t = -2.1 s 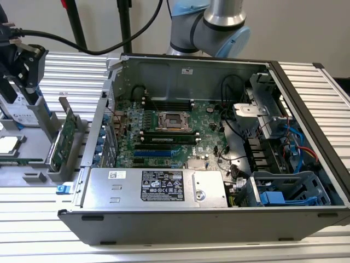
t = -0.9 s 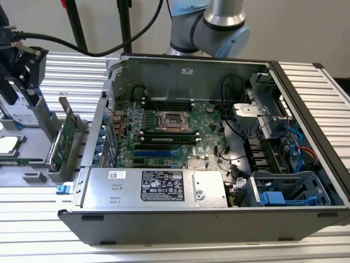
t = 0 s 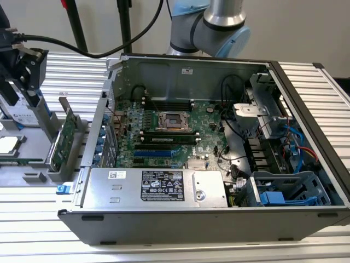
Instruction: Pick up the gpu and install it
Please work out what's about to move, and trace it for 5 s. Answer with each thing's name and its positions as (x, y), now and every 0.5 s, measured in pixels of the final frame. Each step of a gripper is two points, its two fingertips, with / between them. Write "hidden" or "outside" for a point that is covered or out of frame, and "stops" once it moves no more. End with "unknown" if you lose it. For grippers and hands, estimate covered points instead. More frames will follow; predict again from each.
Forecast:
black two-finger gripper: (13, 104)/(34, 105) (13, 105)/(35, 106) (14, 106)/(35, 107) (15, 106)/(36, 107) (15, 107)/(36, 108) (16, 108)/(37, 109) (16, 109)/(38, 110) (17, 109)/(38, 110) (17, 110)/(39, 111) stops

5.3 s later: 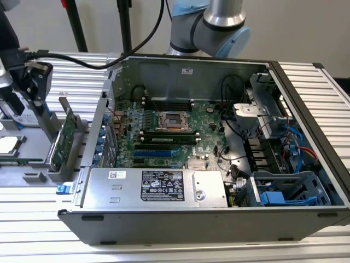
black two-finger gripper: (19, 113)/(40, 115) (20, 114)/(41, 115) (21, 115)/(42, 116) (21, 116)/(43, 117) (22, 117)/(43, 117) (22, 117)/(43, 118) (22, 118)/(44, 119) (23, 119)/(44, 120) (24, 120)/(45, 121) stops

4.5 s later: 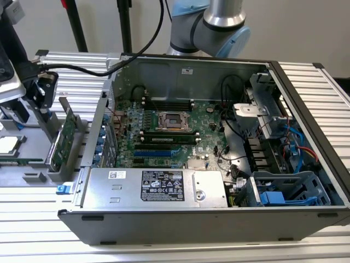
black two-finger gripper: (25, 121)/(46, 122) (25, 122)/(46, 123) (26, 124)/(47, 124) (26, 124)/(48, 125) (27, 125)/(48, 126) (28, 126)/(49, 126) (28, 127)/(50, 127) (29, 127)/(50, 128) stops

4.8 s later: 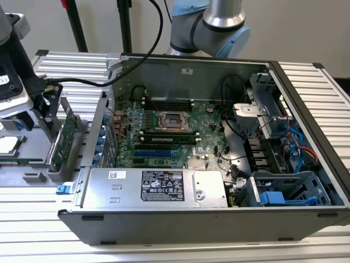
black two-finger gripper: (30, 129)/(51, 130) (30, 130)/(51, 130) (30, 131)/(52, 131) (31, 131)/(52, 131) (31, 132)/(53, 132) (32, 134)/(53, 134) (33, 135)/(54, 135) (34, 136)/(55, 136) (34, 137)/(56, 137) stops

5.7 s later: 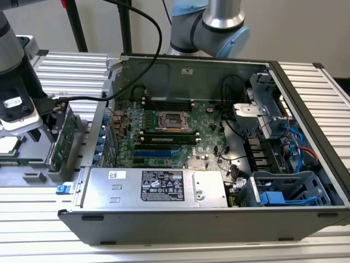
black two-finger gripper: (36, 140)/(57, 140) (37, 141)/(58, 141) (37, 142)/(58, 142) (38, 142)/(59, 142) (38, 143)/(59, 143) (39, 144)/(60, 144) (39, 145)/(61, 145) (40, 146)/(61, 146) stops

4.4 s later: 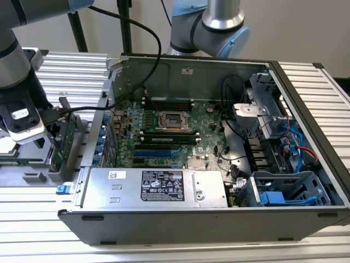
black two-finger gripper: (40, 147)/(62, 147) (41, 148)/(62, 148) (42, 149)/(63, 149) (42, 149)/(63, 149) (42, 150)/(64, 150) (43, 150)/(64, 150) (43, 151)/(64, 151) (44, 152)/(65, 152) (44, 153)/(65, 153) stops

